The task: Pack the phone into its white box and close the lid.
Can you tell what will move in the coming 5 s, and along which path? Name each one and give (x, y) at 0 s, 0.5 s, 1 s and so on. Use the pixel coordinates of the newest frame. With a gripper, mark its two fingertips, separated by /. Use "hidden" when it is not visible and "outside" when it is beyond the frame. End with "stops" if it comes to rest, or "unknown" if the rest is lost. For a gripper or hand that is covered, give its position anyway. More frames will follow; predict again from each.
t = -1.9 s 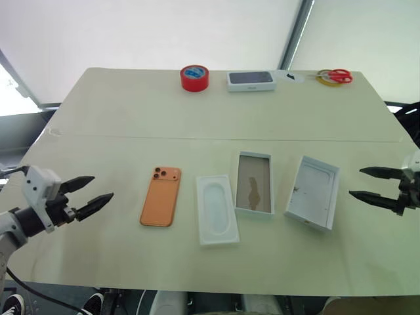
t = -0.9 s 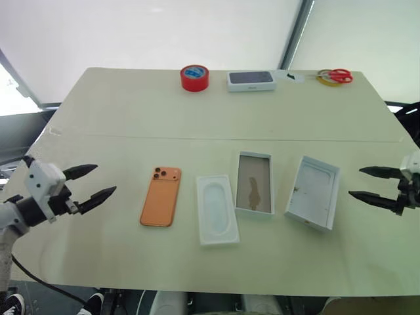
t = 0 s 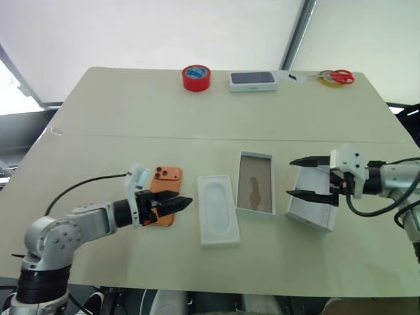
white insert tray: (217, 209) (217, 209) (225, 213) (219, 190) (213, 178) (222, 169) (231, 172) (239, 183) (236, 186) stops
white box base with brown interior: (255, 184) (255, 184) (260, 185) (261, 186) (257, 183) (241, 185) (239, 187) (238, 187) (236, 187) stops
left gripper: (180, 194)/(193, 199) (214, 205)/(212, 207) (215, 209)/(213, 211) (206, 188)/(204, 189) (201, 177)/(199, 178) (208, 168)/(206, 169) (217, 171)/(215, 172) (227, 177)/(225, 178) (219, 170)/(215, 173) (169, 179)/(165, 183) (151, 189)/(145, 194)
right gripper: (289, 163)/(286, 192) (284, 163)/(280, 191) (283, 162)/(278, 190) (262, 185)/(263, 216) (254, 206)/(254, 216) (237, 212)/(236, 217) (259, 188)/(258, 205) (272, 180)/(270, 198) (259, 174)/(257, 190) (208, 179)/(208, 184) (179, 192)/(179, 193)

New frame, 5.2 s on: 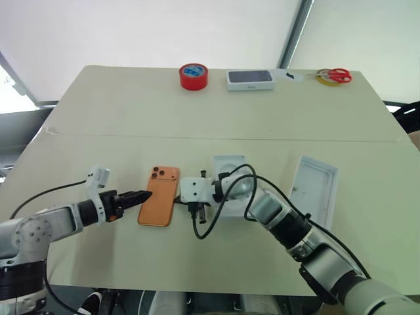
orange phone: (159, 196) (159, 186) (160, 184) (161, 183) (173, 172) (180, 161) (195, 156) (212, 161) (219, 165) (220, 172) (222, 173)
white insert tray: (234, 186) (234, 186) (234, 186) (234, 186) (234, 186) (230, 182) (224, 177) stops
white box base with brown interior: (234, 187) (234, 187) (234, 187) (234, 187) (234, 187) (230, 183) (224, 178) stops
left gripper: (152, 193)/(146, 198) (175, 191)/(169, 194) (172, 191)/(168, 195) (172, 193)/(169, 195) (183, 184)/(180, 187) (192, 174)/(188, 177) (206, 169)/(203, 171) (221, 174)/(218, 176) (228, 175)/(224, 177) (227, 176)/(221, 178) (212, 174)/(207, 176)
right gripper: (174, 199)/(174, 201) (175, 194)/(175, 196) (176, 186)/(176, 194) (178, 177)/(178, 193) (223, 204)/(226, 222) (225, 207)/(226, 214) (219, 203)/(219, 207) (224, 188)/(224, 198) (244, 170)/(242, 187) (248, 166)/(246, 183) (246, 165)/(244, 176)

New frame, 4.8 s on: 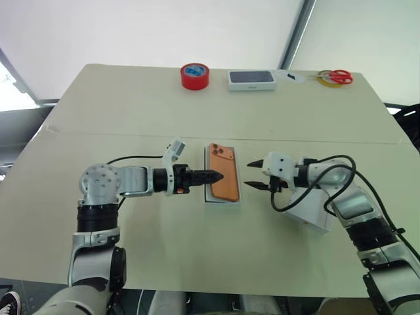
orange phone: (223, 173) (220, 175) (232, 177) (259, 187) (275, 194) (275, 193) (272, 193) stops
white insert tray: (222, 175) (221, 175) (232, 177) (260, 187) (276, 194) (275, 194) (273, 193) stops
white box base with brown interior: (221, 177) (221, 177) (233, 179) (260, 189) (276, 196) (276, 196) (273, 195) stops
white box lid with phone picture: (313, 194) (313, 194) (317, 197) (326, 199) (337, 202) (347, 202) (352, 200) (355, 199) (353, 198) (348, 198) (317, 164)
left gripper: (224, 176)/(218, 178) (194, 171)/(192, 173) (212, 178)/(211, 180) (240, 189)/(239, 191) (250, 191)/(249, 193) (230, 185)/(232, 193) (197, 177)/(204, 198) (174, 173)/(183, 205) (177, 177)/(185, 211) (178, 177)/(187, 210) (183, 181)/(187, 193)
right gripper: (247, 165)/(244, 182) (244, 166)/(245, 167) (252, 174)/(252, 175) (278, 188)/(278, 189) (298, 199)/(298, 201) (310, 201)/(309, 202) (322, 198)/(315, 200) (336, 199)/(318, 207) (315, 199)/(317, 204) (318, 195)/(322, 197) (294, 161)/(297, 163)

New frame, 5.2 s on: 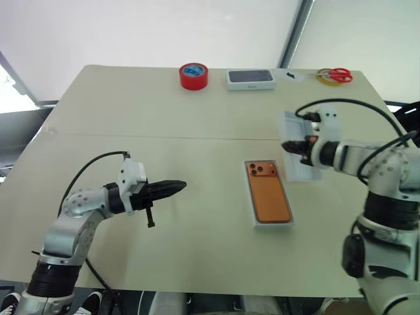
white box lid with phone picture: (302, 147) (234, 152) (232, 182) (232, 190) (246, 187) (261, 192) (274, 192) (275, 192) (275, 192) stops
left gripper: (186, 183)/(186, 184) (195, 176)/(196, 177) (207, 179)/(208, 180) (222, 181)/(222, 182) (236, 179)/(237, 180) (244, 182)/(244, 184) (250, 190)/(250, 191) (251, 190)/(251, 191) (252, 190)/(252, 192) (253, 188)/(253, 189) (254, 178)/(254, 179)
right gripper: (282, 144)/(284, 147) (224, 151)/(228, 153) (224, 174)/(227, 176) (225, 179)/(229, 181) (247, 168)/(253, 171) (281, 162)/(285, 166) (290, 174)/(291, 176) (291, 176)/(292, 178) (292, 178)/(293, 180) stops

